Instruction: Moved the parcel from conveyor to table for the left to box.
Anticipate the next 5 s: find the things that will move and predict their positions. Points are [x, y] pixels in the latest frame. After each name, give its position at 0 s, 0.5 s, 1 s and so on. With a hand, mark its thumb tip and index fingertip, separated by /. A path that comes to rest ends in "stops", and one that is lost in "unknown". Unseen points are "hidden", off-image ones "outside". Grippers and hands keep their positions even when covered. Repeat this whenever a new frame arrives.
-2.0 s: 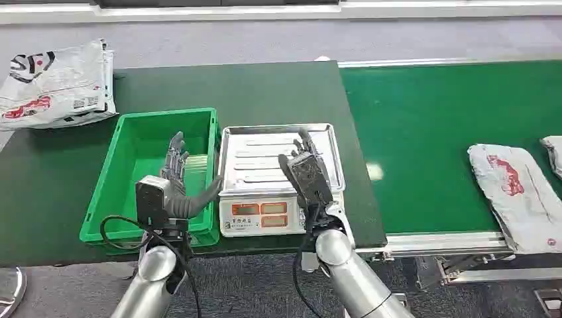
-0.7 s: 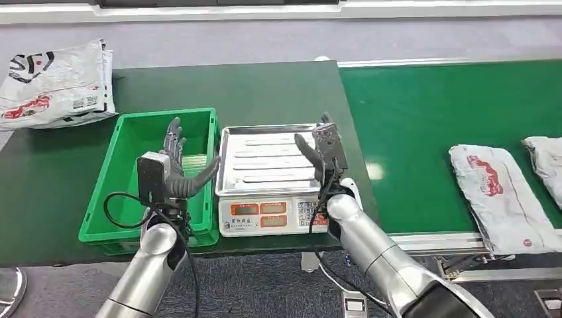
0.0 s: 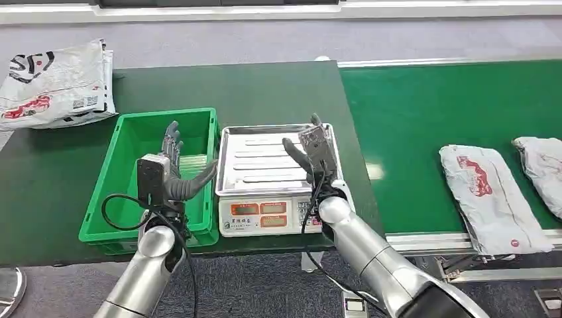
white parcel bag with red print: [493, 199] [485, 199] [478, 199] [470, 199] [462, 199] [455, 200] [447, 200] [439, 200] [431, 200] [418, 200] [408, 199]
wrinkled white parcel bag with faded red print: [552, 181] [549, 182] [544, 183] [538, 184] [532, 185] [526, 187] [520, 189] [514, 189] [509, 190] [498, 193] [487, 194]
left robot hand: [216, 161]/[175, 122] [217, 167]/[178, 129] [224, 167]/[187, 128] [233, 165]/[198, 125] [239, 162]/[204, 121] [251, 163]/[215, 120] [255, 164]/[220, 121] [257, 163]/[222, 119] [257, 162]/[223, 119] [253, 162]/[219, 121] [246, 159]/[209, 121]
right robot hand: [284, 139]/[314, 114] [276, 148]/[306, 121] [293, 135]/[322, 111] [315, 117]/[344, 97] [316, 120]/[346, 100] [328, 148]/[369, 112] [371, 170]/[422, 143] [384, 186]/[435, 170] [389, 200]/[432, 188] [385, 201]/[418, 193] [375, 192]/[407, 197]

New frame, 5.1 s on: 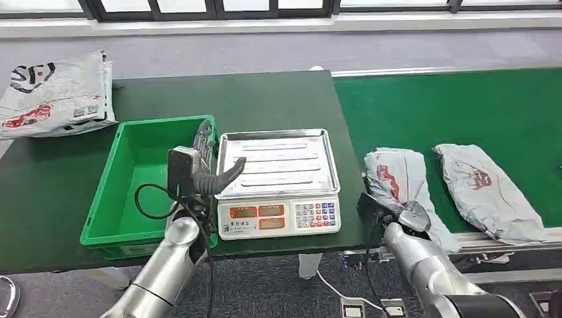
white parcel bag with red print: [407, 199] [405, 189] [441, 129] [435, 98] [349, 105] [285, 141] [278, 157] [280, 161] stops
wrinkled white parcel bag with faded red print: [485, 194] [487, 196] [482, 196] [473, 196] [465, 195] [459, 196] [452, 196] [444, 196] [436, 196] [428, 196] [421, 196]
bulky crumpled white parcel bag: hidden hidden hidden [561, 171] [560, 172] [560, 175] [559, 179] [558, 182] [557, 185] [556, 189] [553, 193]
left robot hand: [244, 158]/[207, 121] [234, 164]/[197, 127] [237, 166]/[199, 126] [238, 164]/[200, 123] [236, 155]/[196, 116] [235, 149]/[194, 110] [245, 146]/[204, 105] [260, 142]/[222, 98] [275, 146]/[241, 99] [288, 172]/[274, 145] [293, 184]/[287, 173]
right robot hand: [373, 190]/[405, 199] [371, 176]/[400, 195] [410, 161]/[436, 154] [404, 137]/[431, 128] [339, 134]/[360, 123] [293, 153]/[310, 146] [301, 154]/[320, 143] [323, 145]/[345, 126] [349, 140]/[378, 117] [366, 145]/[401, 127] [365, 146]/[399, 126]

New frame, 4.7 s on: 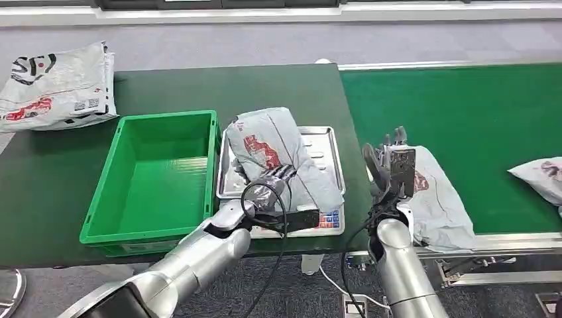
white parcel bag with red print: [282, 162] [286, 162] [292, 147] [298, 133] [225, 115] [126, 109] [129, 150] [137, 151] stops
wrinkled white parcel bag with faded red print: [425, 196] [419, 197] [414, 195] [409, 194] stops
bulky crumpled white parcel bag: [555, 191] [551, 195] [547, 196] [543, 198] [538, 199] [532, 201] [527, 202] [521, 203] [515, 204] [509, 205] [504, 205]
left robot hand: [292, 180]/[288, 166] [293, 187]/[286, 177] [290, 165]/[284, 150] [287, 142]/[282, 123] [230, 120]/[221, 103] [156, 113]/[141, 103] [161, 155]/[145, 139] [164, 133]/[140, 99] [177, 116]/[166, 87] [222, 126]/[217, 101] [246, 145]/[226, 111]
right robot hand: [366, 146]/[400, 127] [364, 146]/[399, 126] [372, 148]/[406, 130] [380, 150]/[414, 134] [386, 149]/[420, 134] [388, 147]/[422, 132] [379, 148]/[409, 132] [380, 154]/[410, 141] [384, 159]/[419, 145] [389, 167]/[430, 151] [387, 177]/[432, 168]

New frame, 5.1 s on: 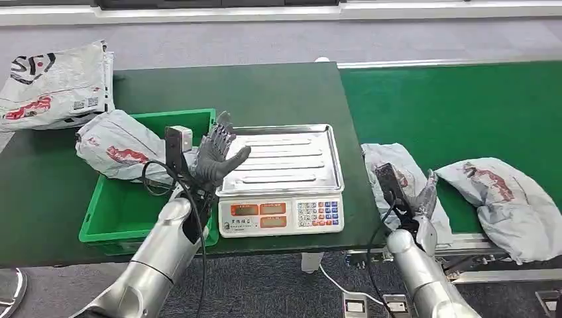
wrinkled white parcel bag with faded red print: [407, 193] [405, 196] [398, 196] [396, 170] [401, 95] [397, 88] [368, 88] [294, 134] [278, 153] [272, 158] [268, 163]
bulky crumpled white parcel bag: [503, 206] [495, 207] [489, 207] [484, 207] [478, 207] [469, 208] [460, 209] [451, 209] [445, 210] [437, 210] [430, 210]
left robot hand: [249, 148]/[226, 112] [248, 147]/[223, 112] [235, 156]/[211, 120] [231, 161]/[205, 122] [233, 162]/[206, 121] [236, 157]/[209, 117] [239, 149]/[211, 109] [235, 136]/[199, 96] [228, 133]/[187, 97] [225, 134]/[181, 99] [233, 126]/[188, 87]
right robot hand: [386, 178]/[432, 171] [379, 195]/[416, 201] [379, 192]/[407, 201] [390, 174]/[415, 174] [412, 126]/[438, 115] [409, 119]/[436, 107] [382, 114]/[407, 103] [313, 141]/[330, 133] [296, 156]/[313, 152] [293, 156]/[311, 147] [300, 137]/[316, 121]

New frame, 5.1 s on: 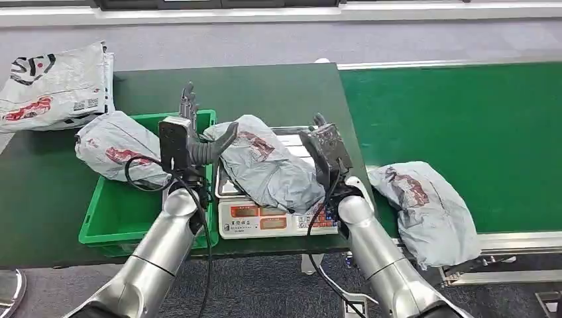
wrinkled white parcel bag with faded red print: [268, 163] [270, 163] [272, 168] [271, 166] [263, 146] [232, 127] [164, 111] [123, 126] [128, 147] [128, 142] [126, 141]
bulky crumpled white parcel bag: [429, 210] [421, 211] [414, 211] [409, 212] stops
left robot hand: [235, 124]/[191, 83] [265, 140]/[231, 90] [280, 168]/[264, 144] [273, 177]/[264, 164] [257, 151]/[250, 134] [235, 129]/[225, 112] [190, 114]/[176, 100] [156, 127]/[140, 114] [163, 151]/[145, 134] [164, 129]/[143, 97] [130, 105]/[104, 71]
right robot hand: [302, 133]/[318, 114] [343, 133]/[362, 97] [363, 138]/[387, 106] [369, 129]/[394, 114] [360, 136]/[392, 119] [358, 139]/[392, 121] [360, 138]/[394, 122] [359, 135]/[392, 118] [359, 135]/[391, 120] [360, 145]/[392, 131] [363, 155]/[395, 139]

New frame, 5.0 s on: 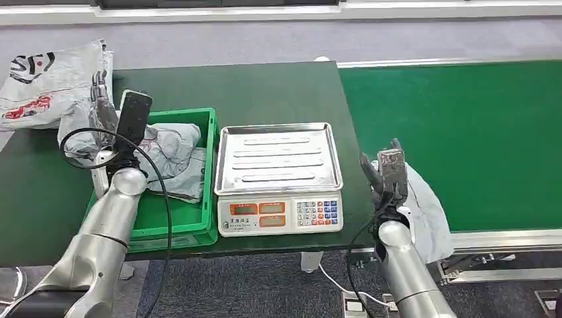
wrinkled white parcel bag with faded red print: [126, 141] [123, 141] [122, 141] [122, 141] [116, 148] [114, 150] [116, 147] stops
bulky crumpled white parcel bag: [408, 211] [408, 211] [408, 210] [408, 209] [396, 209] [401, 182] [420, 136] [416, 100] [333, 110] [293, 153] [277, 162]
left robot hand: [130, 105]/[104, 71] [210, 129]/[186, 98] [244, 143]/[218, 109] [245, 149]/[216, 112] [244, 147]/[214, 108] [242, 146]/[212, 108] [240, 150]/[209, 112] [237, 151]/[205, 112] [234, 139]/[197, 102] [232, 128]/[192, 93] [237, 129]/[199, 93]
right robot hand: [363, 155]/[395, 139] [378, 163]/[423, 141] [385, 178]/[432, 161] [387, 198]/[430, 192] [382, 194]/[419, 201] [397, 170]/[431, 179] [427, 137]/[461, 141] [433, 109]/[465, 108] [350, 109]/[372, 102] [295, 141]/[316, 137] [275, 152]/[294, 142]

